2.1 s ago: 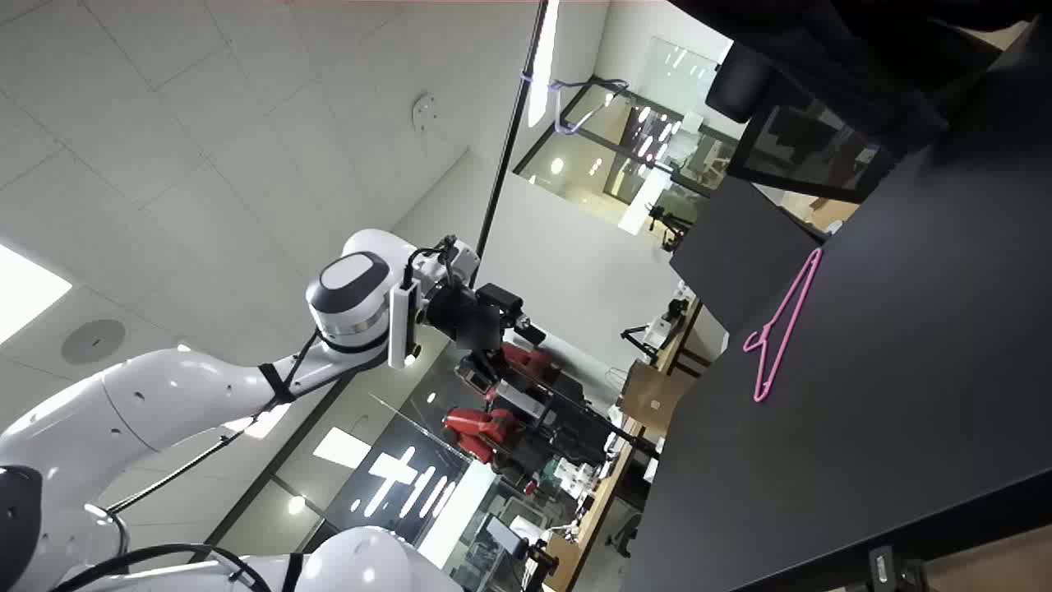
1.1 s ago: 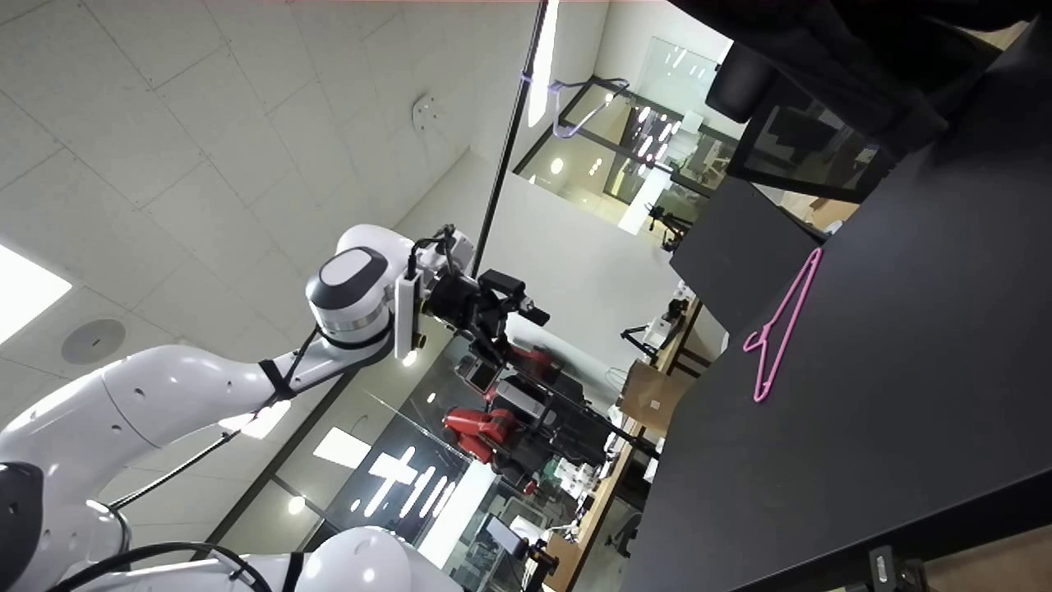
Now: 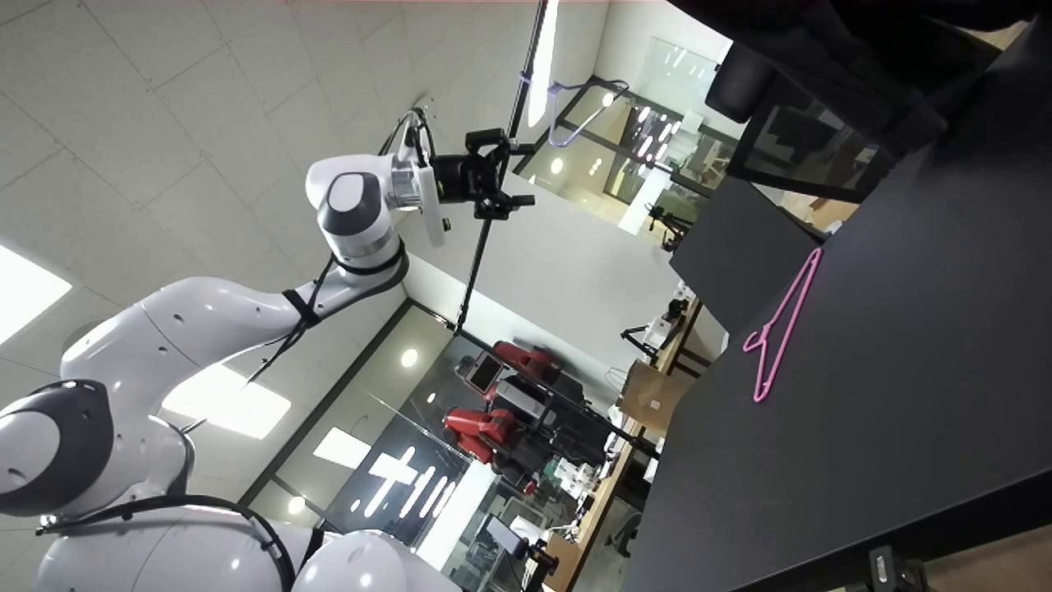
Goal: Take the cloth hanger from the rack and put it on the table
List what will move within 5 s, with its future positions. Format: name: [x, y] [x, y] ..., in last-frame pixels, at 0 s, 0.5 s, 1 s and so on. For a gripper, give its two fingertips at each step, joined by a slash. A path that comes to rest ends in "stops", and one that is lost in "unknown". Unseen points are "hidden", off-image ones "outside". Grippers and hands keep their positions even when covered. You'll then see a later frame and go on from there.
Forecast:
purple clothes hanger: [579, 107] [580, 102] [580, 103] [579, 107] [579, 107] [579, 107] [579, 107] [579, 107] [580, 106] [582, 102] [581, 86]
gripper: [534, 149]/[534, 196] [534, 150]/[534, 197] [517, 119]/[521, 165] [493, 76]/[502, 121] [516, 58]/[524, 103] [519, 55]/[526, 100] [539, 76]/[540, 118] [551, 82]/[550, 122] [552, 85]/[551, 113] [548, 87]/[549, 95] [547, 79]/[547, 82]

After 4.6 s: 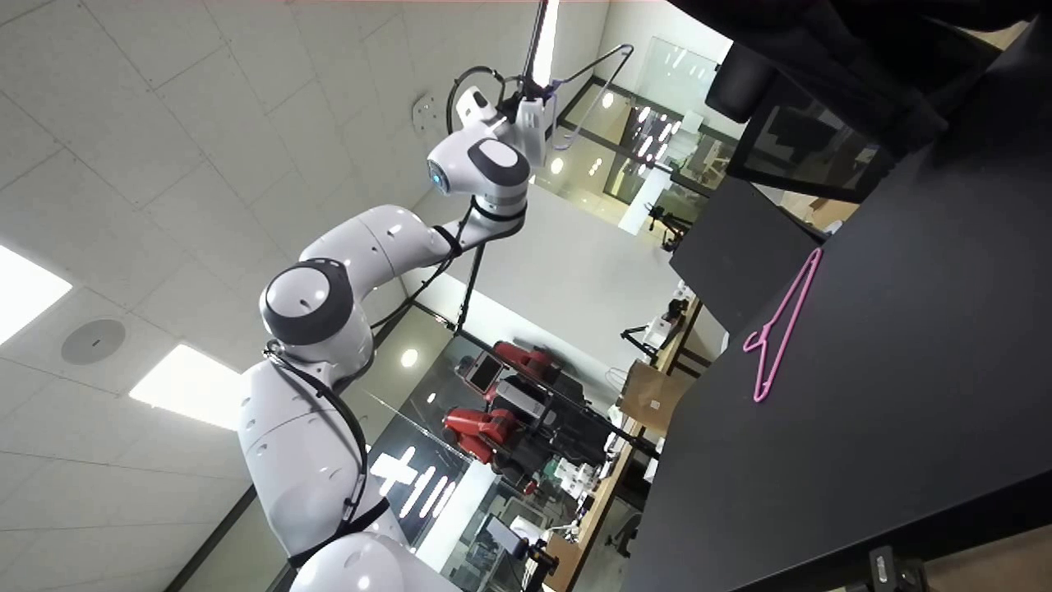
purple clothes hanger: [582, 90] [580, 84] [573, 88] [565, 93] [559, 97] [559, 99] [554, 112] [548, 132] [564, 148] [609, 159] [646, 172]
gripper: [548, 87]/[548, 91] [546, 78]/[546, 81] [545, 80]/[545, 84] [538, 88]/[538, 91] [529, 88]/[529, 92] [531, 85]/[531, 89] [528, 89]/[528, 93] [523, 116]/[523, 119] [538, 131]/[538, 135] [587, 146]/[587, 150] [622, 165]/[622, 169]

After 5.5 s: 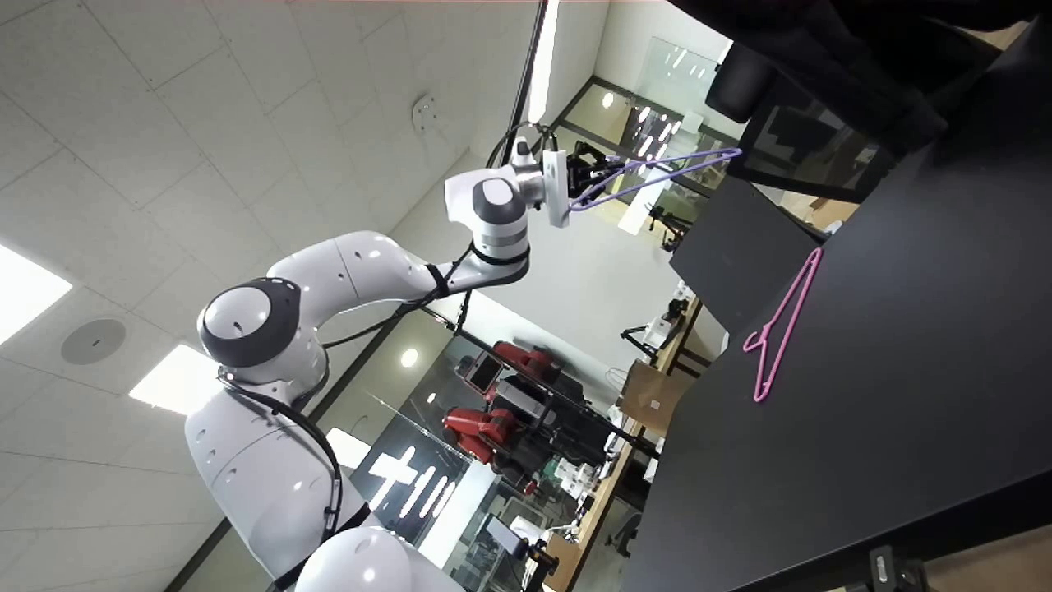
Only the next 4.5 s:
purple clothes hanger: [651, 174] [669, 169] [718, 212] [723, 213] [724, 216] [716, 233] [750, 256] [758, 256] [789, 265] [805, 266]
gripper: [621, 165]/[621, 169] [636, 162]/[636, 166] [683, 213]/[684, 217] [692, 216]/[693, 220] [687, 215]/[687, 218] [679, 235]/[680, 238] [718, 256]/[719, 258] [718, 252]/[719, 254] [754, 263]/[755, 266] [765, 263]/[768, 270]

